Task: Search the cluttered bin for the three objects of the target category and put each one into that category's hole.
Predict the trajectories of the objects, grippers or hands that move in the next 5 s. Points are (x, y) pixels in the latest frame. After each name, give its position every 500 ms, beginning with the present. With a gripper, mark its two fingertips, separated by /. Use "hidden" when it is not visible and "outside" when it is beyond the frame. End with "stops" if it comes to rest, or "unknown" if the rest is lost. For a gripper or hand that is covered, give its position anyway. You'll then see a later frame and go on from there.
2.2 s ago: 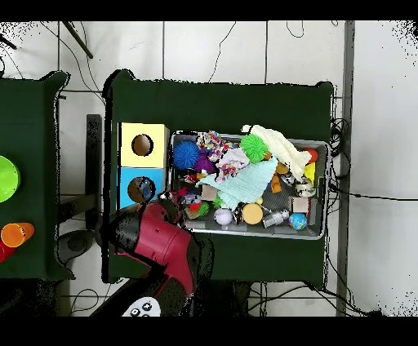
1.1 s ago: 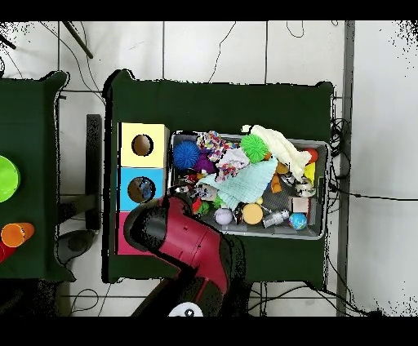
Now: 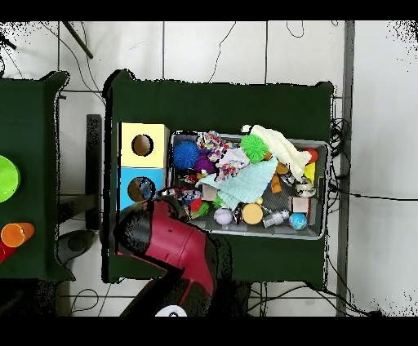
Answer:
blue and silver candy packet: (189, 195) (176, 202) (174, 206) (173, 207) (174, 206) (183, 205) (191, 204) (194, 201) (196, 201) (190, 201) (177, 202)
gripper: (188, 199)/(188, 200) (174, 206)/(175, 207) (171, 209)/(171, 210) (167, 211)/(168, 213) (167, 210)/(167, 211) (176, 208)/(177, 209) (186, 207)/(186, 209) (189, 204)/(190, 206) (192, 204)/(192, 205) (186, 206)/(186, 208) (172, 205)/(172, 207)

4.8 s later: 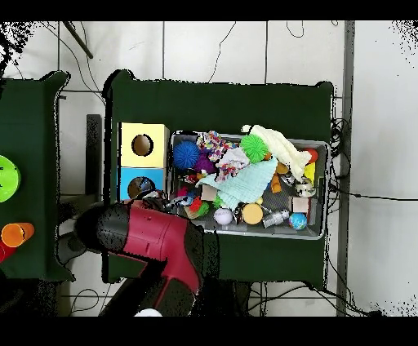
blue and silver candy packet: (182, 201) (168, 202) (158, 203) (147, 204) (143, 201) (135, 196) (132, 197) (129, 200) (131, 198) (131, 197) (132, 190)
gripper: (174, 205)/(174, 207) (161, 207)/(161, 209) (150, 208)/(150, 209) (134, 207)/(135, 209) (128, 200)/(129, 202) (126, 198)/(127, 199) (121, 202)/(121, 203) (119, 203)/(120, 205) (122, 201)/(123, 203) (122, 201)/(123, 202) (127, 192)/(128, 194)

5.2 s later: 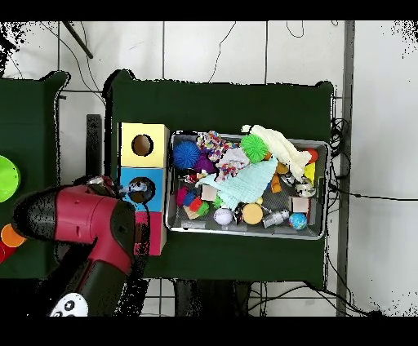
blue and silver candy packet: (133, 188) (137, 182) (138, 181) (139, 180) (140, 179) (143, 177) (149, 175) (151, 176) (152, 178) stops
gripper: (129, 188)/(130, 189) (131, 185)/(132, 186) (132, 185)/(133, 187) (133, 184)/(134, 185) (134, 182)/(135, 183) (140, 179)/(141, 180) (154, 176)/(155, 177) (162, 179)/(163, 180) stops

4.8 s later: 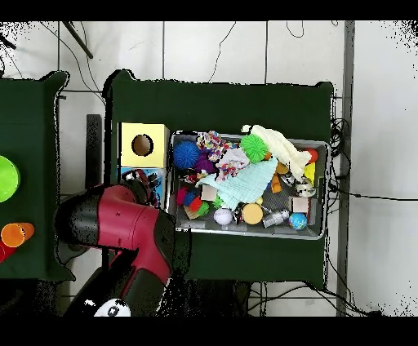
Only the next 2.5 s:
blue and silver candy packet: (151, 179) (150, 180) (146, 185) (146, 187) stops
gripper: (161, 180)/(161, 180) (160, 181)/(160, 181) (152, 182)/(152, 182) (152, 182)/(152, 182) (160, 182)/(160, 182) (206, 190)/(206, 190)

